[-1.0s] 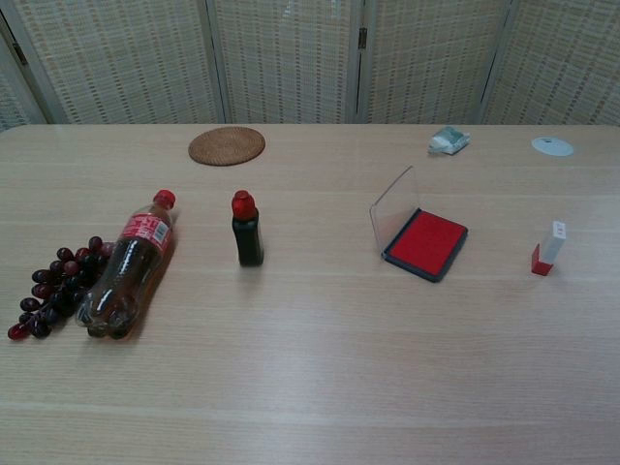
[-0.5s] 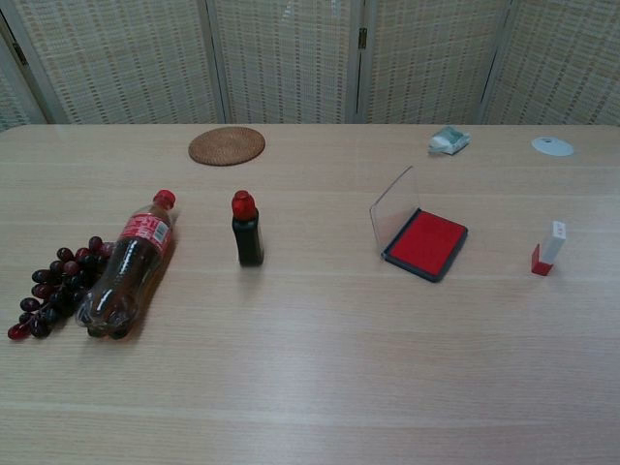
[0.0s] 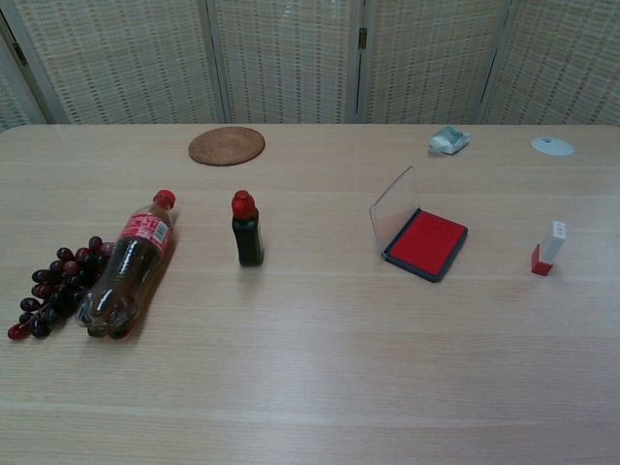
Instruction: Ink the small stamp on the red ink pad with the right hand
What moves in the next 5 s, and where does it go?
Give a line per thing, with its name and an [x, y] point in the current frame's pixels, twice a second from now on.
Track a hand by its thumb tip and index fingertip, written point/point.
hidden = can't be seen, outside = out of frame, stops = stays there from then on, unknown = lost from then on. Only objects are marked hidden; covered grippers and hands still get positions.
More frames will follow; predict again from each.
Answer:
small white stamp with red base: [548, 249] [548, 249] [548, 249] [548, 249] [547, 248] [546, 248] [546, 248] [546, 247] [528, 227] [484, 215] [453, 218]
right robot hand: outside [609, 236]/[596, 183] [597, 244]/[593, 199] [563, 249]/[562, 208] [548, 248]/[549, 217] [547, 248]/[549, 221] [546, 249]/[548, 223] [545, 248]/[548, 224] [527, 228]/[531, 204] [484, 215]/[487, 193] [452, 218]/[455, 197]

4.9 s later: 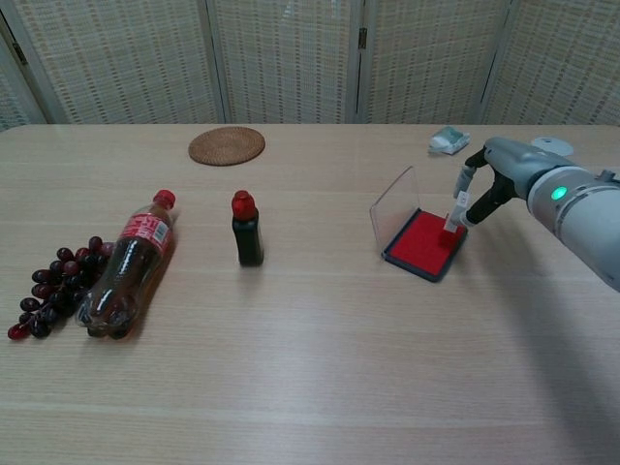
small white stamp with red base: [454, 217] [446, 220] [443, 220] [451, 211] [504, 221] [514, 238] [514, 246] [516, 248] [519, 251] [526, 251] [525, 253]
right robot hand: [453, 217]/[456, 197] [445, 222]/[448, 200] [441, 222]/[444, 201] [448, 214]/[452, 192] [504, 225]/[506, 199] [515, 242]/[516, 217] [515, 249]/[516, 225] [515, 252]/[516, 229] [522, 255]/[519, 231] [526, 255]/[524, 231] [528, 252]/[522, 216]

